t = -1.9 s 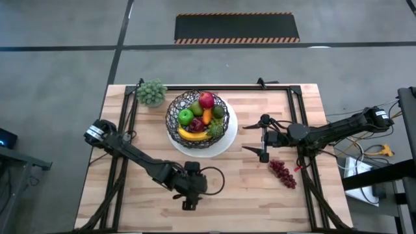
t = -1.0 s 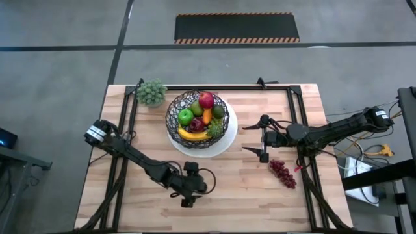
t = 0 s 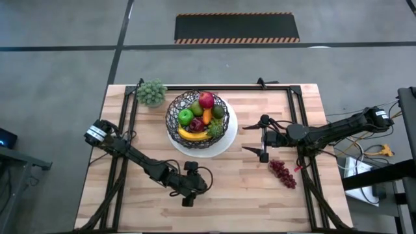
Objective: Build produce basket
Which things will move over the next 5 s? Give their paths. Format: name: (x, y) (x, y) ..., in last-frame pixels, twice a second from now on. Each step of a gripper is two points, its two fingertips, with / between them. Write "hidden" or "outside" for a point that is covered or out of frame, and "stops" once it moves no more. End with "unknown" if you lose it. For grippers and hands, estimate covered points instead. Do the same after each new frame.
robot's left gripper: (204, 182)/(203, 193) (208, 177)/(206, 187) (203, 124)/(203, 134) (191, 96)/(193, 104) (190, 96)/(193, 105) (191, 94)/(196, 106) (201, 114)/(204, 128) (202, 121)/(203, 135) stops
robot's right gripper: (242, 146)/(242, 130) (242, 146)/(242, 130) (241, 146)/(242, 130) (241, 146)/(242, 130) (241, 146)/(242, 130) (242, 152)/(241, 138) (249, 168)/(254, 157) (271, 189)/(280, 178) (282, 182)/(289, 173) (285, 176)/(288, 173) (285, 175)/(285, 175)

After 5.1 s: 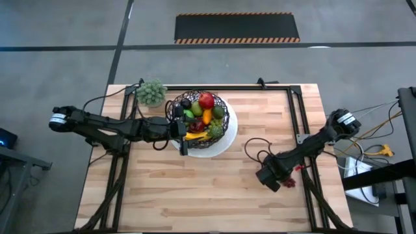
bunch of red grapes: (281, 174) (250, 177) (207, 151) (195, 143) (182, 135) (177, 132) stops
robot's left gripper: (202, 121)/(203, 135) (197, 121)/(198, 135) (181, 119)/(183, 135) (170, 112)/(173, 128) (170, 114)/(172, 130) (170, 114)/(172, 130) (176, 135)/(177, 147) (159, 146)/(161, 149) (167, 140)/(167, 140) (174, 125)/(174, 125) (175, 142)/(175, 142)
robot's right gripper: (284, 176)/(284, 176) (256, 176)/(256, 176) (212, 147)/(212, 147) (188, 126)/(188, 126) (181, 127)/(181, 127) (188, 124)/(190, 119) (206, 128)/(208, 122) (215, 129)/(216, 125) (216, 128)/(217, 125) (216, 129)/(217, 127) (219, 131)/(219, 129)

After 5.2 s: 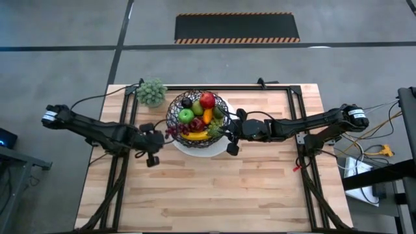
robot's left gripper: (164, 148)/(164, 148) (166, 137)/(166, 137) (174, 132)/(174, 132) (172, 126)/(172, 126) (171, 130)/(171, 130) (163, 141)/(163, 141) (171, 134)/(171, 134) (171, 125)/(171, 125) (176, 119)/(176, 119) (180, 136)/(180, 136) (171, 134)/(171, 134)
robot's right gripper: (219, 131)/(219, 129) (219, 131)/(219, 129) (219, 131)/(219, 129) (219, 133)/(219, 130) (219, 133)/(220, 131) (220, 134)/(220, 132) (220, 134)/(220, 132) (220, 134)/(220, 132) (220, 135)/(221, 132) (228, 139)/(228, 137) (245, 137)/(245, 135)

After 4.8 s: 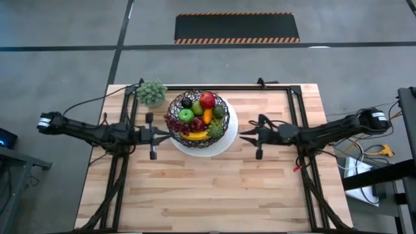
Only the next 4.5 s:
robot's left gripper: (174, 134)/(174, 134) (168, 134)/(168, 134) (162, 131)/(162, 131) (156, 117)/(156, 117) (155, 114)/(155, 114) (156, 115)/(156, 115) (158, 116)/(158, 116) (160, 117)/(160, 117) stops
robot's right gripper: (238, 137)/(238, 135) (253, 133)/(253, 131) (261, 128)/(262, 126) (281, 120)/(282, 117) (281, 102)/(283, 101) stops

